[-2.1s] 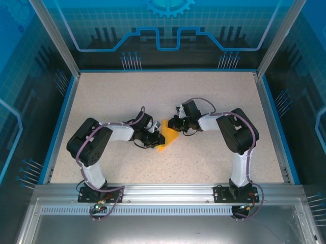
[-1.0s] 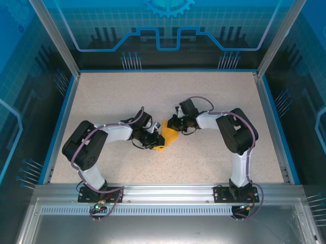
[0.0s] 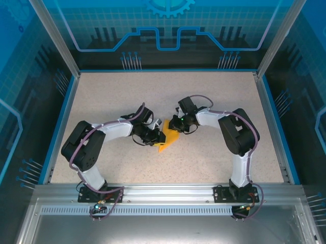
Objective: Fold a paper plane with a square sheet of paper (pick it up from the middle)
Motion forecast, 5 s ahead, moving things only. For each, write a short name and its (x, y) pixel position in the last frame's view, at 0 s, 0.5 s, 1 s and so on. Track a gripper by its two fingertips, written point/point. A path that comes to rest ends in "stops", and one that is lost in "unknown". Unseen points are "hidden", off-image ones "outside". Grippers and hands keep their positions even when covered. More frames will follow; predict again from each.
robot's left gripper: (163, 144)/(166, 143) (160, 135)/(162, 134) (163, 128)/(165, 127) (167, 123)/(169, 122) (166, 126)/(168, 125) (165, 129)/(167, 128) stops
robot's right gripper: (170, 129)/(171, 129) (178, 133)/(181, 134) (180, 135)/(183, 137) (180, 135)/(184, 137) (178, 133)/(183, 136) (176, 135)/(180, 137) (175, 135)/(179, 137) (172, 132)/(176, 135) (170, 125)/(175, 128) (170, 129)/(174, 132) (168, 130)/(171, 132)

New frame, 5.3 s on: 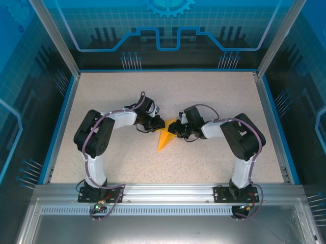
orange folded paper: (167, 133) (171, 126) (185, 128) (177, 135) (167, 137) (167, 137) (169, 139) stops
robot's left gripper: (162, 129)/(164, 128) (156, 126)/(159, 125) (137, 121)/(142, 119) (123, 131)/(132, 128) (127, 132)/(139, 128) (133, 135)/(146, 132) (136, 137)/(148, 135) (139, 138)/(151, 136) (143, 139)/(154, 137) stops
robot's right gripper: (168, 131)/(170, 132) (168, 128)/(169, 128) (190, 117)/(191, 117) (167, 134)/(171, 132) (161, 113)/(179, 112) (166, 131)/(175, 131) (169, 130)/(171, 131) (172, 134)/(176, 136) (175, 131)/(186, 133) (168, 148)/(171, 148) (169, 147)/(172, 147)

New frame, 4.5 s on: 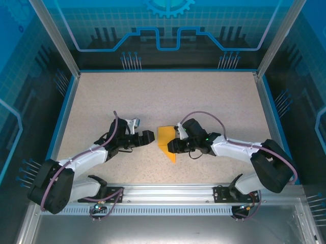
robot's left gripper: (144, 140)/(155, 137) (145, 141)/(156, 138) (151, 140)/(161, 137) (156, 145)/(166, 140) (160, 144)/(168, 139) (165, 140)/(171, 137) (167, 139)/(167, 139) (165, 138)/(165, 138) stops
robot's right gripper: (168, 148)/(172, 148) (169, 147)/(172, 147) (173, 148)/(175, 148) (173, 147)/(175, 148) (173, 147)/(175, 148) (173, 147)/(175, 148) (175, 144)/(180, 145) (175, 147)/(185, 144) (172, 152)/(181, 145) (166, 155)/(172, 147) (169, 151)/(172, 147)

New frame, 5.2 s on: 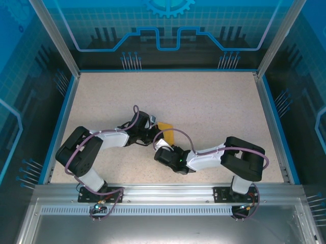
robot's left gripper: (164, 137)/(164, 137) (163, 138)/(164, 138) (163, 138)/(163, 138) (160, 140)/(165, 137) (148, 132)/(157, 127) (148, 135)/(156, 131) (152, 137)/(159, 134) (157, 137)/(162, 134) (165, 137)/(170, 135) (165, 135)/(170, 132) (163, 135)/(168, 133)

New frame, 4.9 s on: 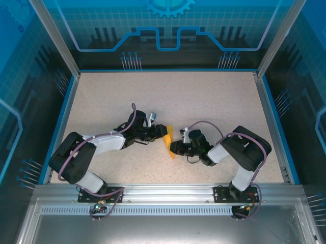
robot's left gripper: (163, 135)/(168, 132) (164, 135)/(168, 132) (164, 137)/(169, 134) (167, 136)/(172, 133) (167, 139)/(172, 136) (167, 138)/(173, 134) (163, 131)/(169, 128) (164, 138)/(171, 135) (168, 138)/(174, 135) stops
robot's right gripper: (169, 147)/(170, 147) (169, 147)/(170, 147) (169, 147)/(169, 147) (169, 147)/(169, 147) (168, 147)/(170, 148) (171, 148)/(172, 148) (173, 148)/(173, 148) (173, 148)/(173, 148) (172, 148)/(172, 148) (171, 148)/(172, 148) (172, 152)/(174, 153)

